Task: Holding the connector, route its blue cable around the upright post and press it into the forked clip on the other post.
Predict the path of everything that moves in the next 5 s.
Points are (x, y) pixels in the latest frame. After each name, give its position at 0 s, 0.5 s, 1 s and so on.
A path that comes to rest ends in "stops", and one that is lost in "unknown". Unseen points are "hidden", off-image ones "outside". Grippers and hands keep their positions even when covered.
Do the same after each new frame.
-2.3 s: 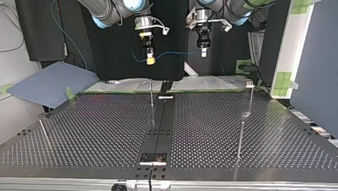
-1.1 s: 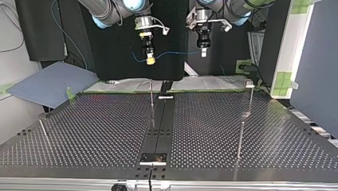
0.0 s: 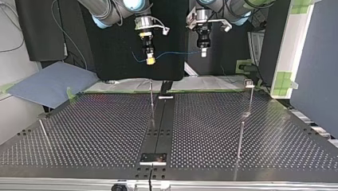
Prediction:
thin blue cable: (193, 53) (193, 53) (193, 53) (193, 53) (194, 53) (195, 50) (195, 49) (197, 50) (198, 53) (200, 62) (202, 71)
robot's left gripper: (203, 55) (203, 55) (203, 55) (203, 55) (203, 55) (203, 52) (203, 51) (203, 51) (208, 56) (211, 63) (216, 72)
robot's right gripper: (151, 61) (151, 61) (151, 61) (151, 61) (151, 61) (156, 55) (157, 55) (157, 55) (161, 53) (164, 64) (165, 80)

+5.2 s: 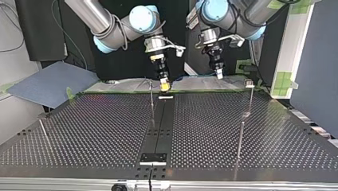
thin blue cable: (203, 74) (210, 85) (220, 95) (228, 108) (226, 127) (228, 134) (226, 138) (224, 141) (221, 138) (219, 132) (217, 126)
robot's left gripper: (219, 77) (234, 89) (254, 97) (276, 113) (270, 129) (272, 136) (276, 141) (266, 143) (262, 141) (256, 140) (253, 137)
robot's right gripper: (166, 86) (169, 95) (174, 104) (176, 116) (171, 137) (171, 144) (173, 142) (174, 138) (173, 133) (174, 121) (173, 112)

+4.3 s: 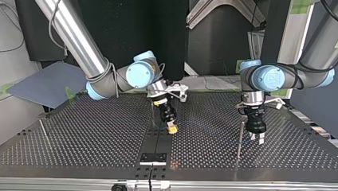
thin blue cable: (220, 135) (218, 128) (215, 124) (212, 116) (209, 109) (206, 106) (204, 103) (203, 99) (202, 94) (202, 92) (202, 91)
robot's left gripper: (258, 140) (256, 139) (251, 134) stops
robot's right gripper: (174, 126) (174, 116) (172, 107) (171, 92) (164, 79) (157, 75) (151, 70) (148, 60) (144, 59) (141, 62) (135, 61)

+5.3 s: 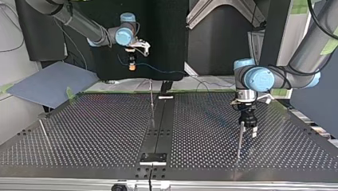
robot's left gripper: (250, 133) (250, 133) (250, 132) (250, 132) (250, 132) (248, 126) (248, 110) (266, 114) (280, 130) (299, 145) (278, 138)
robot's right gripper: (133, 66) (128, 74) (125, 80) (126, 76) (123, 73) stops

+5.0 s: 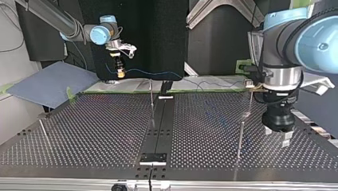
robot's left gripper: (278, 138) (269, 127) (270, 123) (270, 123) (260, 127) (236, 120) (230, 116) (222, 121) (220, 115) (227, 116) (222, 119)

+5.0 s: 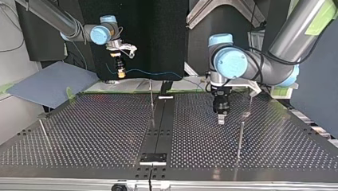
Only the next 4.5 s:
robot's left gripper: (222, 119) (220, 124) (224, 125) (227, 121) (222, 124) (225, 126) (215, 114) (211, 107) (207, 99) (202, 88)

